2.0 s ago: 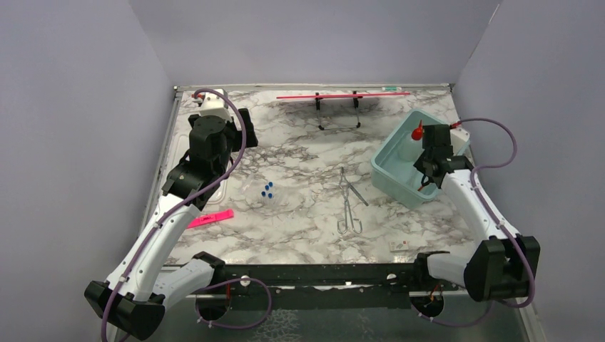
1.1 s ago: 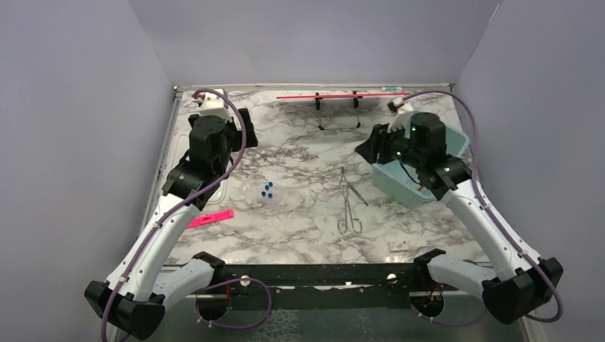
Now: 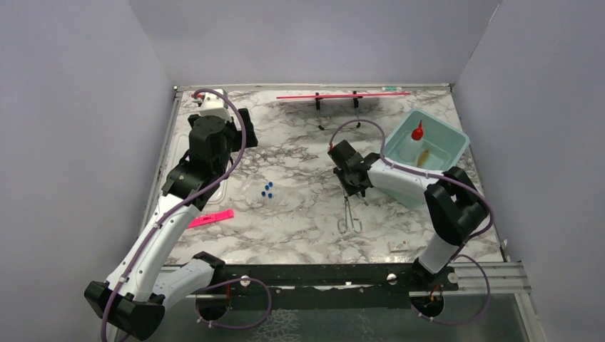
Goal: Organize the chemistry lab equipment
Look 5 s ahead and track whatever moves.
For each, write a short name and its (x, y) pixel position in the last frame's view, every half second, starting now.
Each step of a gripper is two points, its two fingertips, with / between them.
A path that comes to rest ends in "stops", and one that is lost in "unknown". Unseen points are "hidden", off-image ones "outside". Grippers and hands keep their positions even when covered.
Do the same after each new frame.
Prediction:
metal tweezers: (356, 193) (358, 196) (362, 200) (363, 202) (363, 202) (362, 203) (359, 197) (361, 164) (407, 148) (419, 175) (422, 181)
robot's right gripper: (352, 190)/(357, 187) (352, 194)/(356, 191) (358, 199)/(358, 199) (360, 197)/(360, 196) (355, 197)/(365, 194) (354, 196)/(355, 195) (358, 193)/(358, 193) (355, 143)/(355, 143) (423, 131)/(423, 131) (429, 164)/(429, 164) (425, 166)/(428, 168)

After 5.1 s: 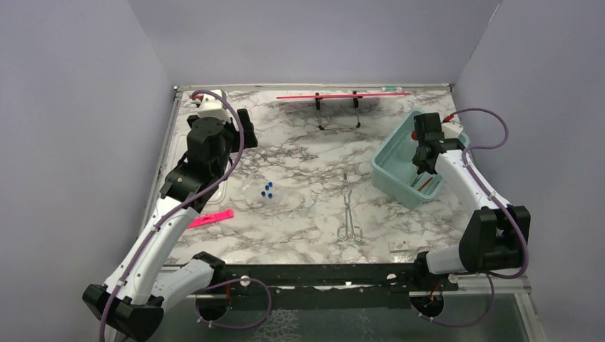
metal crucible tongs: (348, 210) (348, 210) (348, 210) (348, 210) (346, 211) (344, 210) (339, 200) (333, 195) (332, 189) (334, 177) (357, 166)
robot's left gripper: (220, 127)/(251, 124) (222, 129)/(252, 125) (239, 129)/(268, 130) (281, 137)/(302, 147) (293, 144)/(311, 154) (294, 145)/(312, 153) (316, 159)/(332, 165) (340, 171)/(349, 174) (346, 171)/(346, 171) (345, 152)/(346, 153) (344, 146)/(346, 146)
robot's right gripper: (425, 165)/(430, 167) (413, 144)/(422, 148) (343, 165)/(353, 165) (341, 173)/(352, 173) (341, 172)/(345, 172) (346, 170)/(347, 170) (348, 152)/(349, 152) (346, 151)/(347, 152) (343, 147)/(354, 152) (336, 162)/(351, 161) (333, 164)/(333, 164)

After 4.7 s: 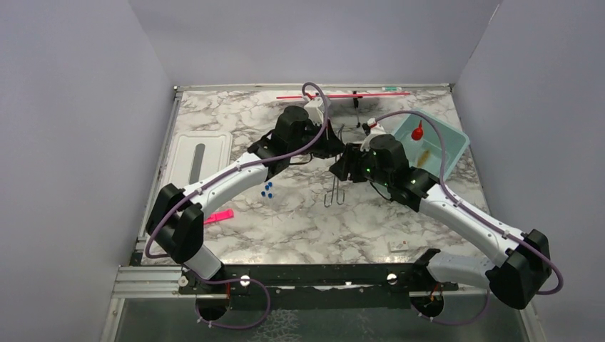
metal crucible tongs: (337, 171) (371, 162) (405, 153) (418, 161) (419, 173) (422, 176) stops
robot's left gripper: (347, 148)/(347, 148) (331, 140)/(347, 143) (293, 115)/(317, 122) (281, 126)/(306, 133) (276, 126)/(301, 132) (257, 128)/(284, 131) (233, 147)/(259, 145) (217, 167)/(230, 163) (221, 169)/(231, 167) (222, 169)/(226, 168) (225, 153)/(228, 153)
robot's right gripper: (332, 167)/(344, 166) (341, 159)/(341, 159) (399, 127)/(400, 128) (434, 143)/(435, 144) (424, 167)/(425, 167) (419, 169)/(426, 173) (423, 148)/(431, 153) (393, 128)/(399, 130) (371, 136)/(375, 137) (346, 145)/(350, 146) (317, 161)/(321, 161)

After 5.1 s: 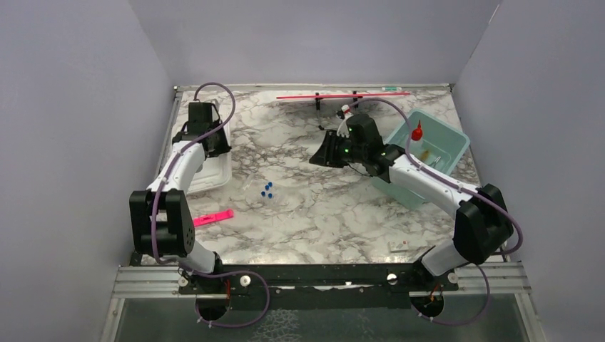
white plastic lid: (199, 158) (205, 149) (209, 147) (213, 147) (217, 137) (292, 70) (410, 73) (425, 104) (419, 128) (424, 141) (425, 150)
teal plastic bin: (420, 158) (420, 158) (420, 158) (420, 158) (420, 158) (420, 158) (420, 158) (420, 158) (420, 159) (423, 162) (430, 166)
robot's left gripper: (225, 149)/(227, 148) (230, 142)/(233, 141) (232, 140)/(234, 139) (233, 140)/(235, 139) (214, 116)/(234, 104) (228, 77)/(251, 74) (293, 81)/(313, 84) (336, 101)/(355, 105) (353, 121)/(371, 125) (358, 147)/(377, 150) (362, 153)/(380, 156)
robot's right gripper: (310, 161)/(316, 161) (262, 161)/(275, 161) (236, 161)/(250, 162) (230, 166)/(232, 166) (235, 160)/(238, 161) (296, 102)/(298, 102) (401, 92)/(403, 95) (424, 138)/(426, 141) (401, 147)/(403, 150) (414, 163)/(416, 166) (415, 174)/(417, 178)

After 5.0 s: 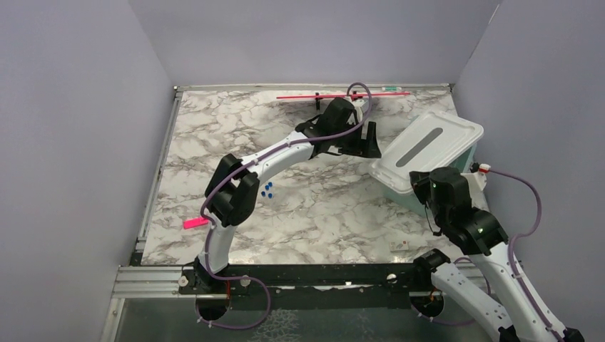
metal tweezers: hidden hidden hidden (467, 215) (467, 214) (464, 214) (452, 215) (428, 213) (393, 200) (383, 200) (381, 200)
metal crucible tongs: hidden hidden hidden (463, 204) (463, 204) (461, 203) (450, 204) (427, 203) (391, 190) (378, 191) (375, 191)
white plastic lid: (425, 150) (431, 167) (433, 141) (497, 109) (532, 113) (529, 113) (519, 116) (496, 118) (442, 115) (407, 122) (392, 127)
teal plastic bin: (430, 166) (457, 181) (461, 185) (459, 186) (459, 186) (457, 185) (444, 185) (421, 183) (382, 172) (368, 171) (364, 171)
wash bottle with red cap: hidden hidden hidden (447, 171) (447, 171) (446, 171) (437, 171) (418, 169) (378, 155) (364, 156) hidden
test tube brush: hidden hidden hidden (457, 190) (457, 190) (455, 190) (445, 191) (425, 190) (387, 178) (373, 179) (370, 180)
thin brown-handled tool: hidden hidden hidden (465, 214) (465, 214) (462, 213) (450, 214) (427, 212) (392, 199) (382, 199) (380, 199)
robot's left gripper: (362, 153)/(380, 156) (366, 160)/(379, 162) (362, 160)/(378, 163) (381, 162)/(398, 167) (408, 174)/(424, 182) (409, 177)/(416, 181) (405, 174)/(408, 176) (377, 171)/(379, 173) (335, 167)/(337, 169) (323, 174)/(326, 176) (317, 157)/(330, 162)
robot's right gripper: (415, 174)/(417, 178) (417, 186)/(419, 190) (419, 159)/(422, 162) (465, 131)/(467, 136) (490, 138)/(493, 142) (489, 138)/(492, 143) (485, 140)/(489, 144) (466, 141)/(469, 145) (423, 138)/(425, 141) (393, 143)/(395, 147) (390, 149)/(391, 152)

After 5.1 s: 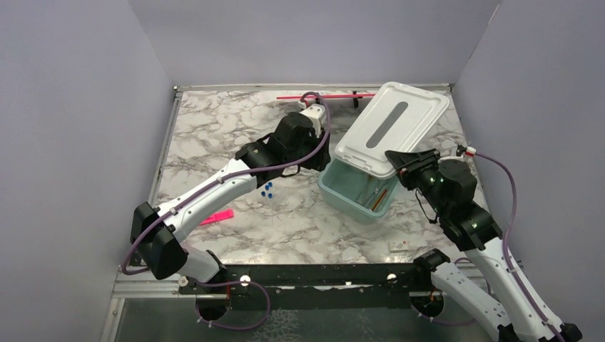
white plastic lid: (390, 128) (385, 146) (375, 154) (371, 152) (367, 158) (367, 163) (366, 166) (364, 164) stops
robot's left gripper: (315, 154)/(329, 158) (310, 145)/(330, 149) (312, 144)/(333, 147) (319, 147)/(338, 148) (320, 153)/(339, 153) (322, 158)/(338, 158) (322, 158)/(338, 159) (323, 155)/(334, 156) (322, 154)/(334, 154) (314, 147)/(333, 149) (278, 125)/(307, 129)
robot's right gripper: (387, 153)/(388, 156) (392, 167)/(392, 169) (376, 172)/(377, 175) (379, 170)/(379, 173) (376, 175)/(376, 180) (378, 179)/(383, 195) (384, 191)/(397, 208) (382, 190)/(394, 201) (383, 185)/(395, 194) (386, 169)/(401, 178) (368, 155)/(384, 159)

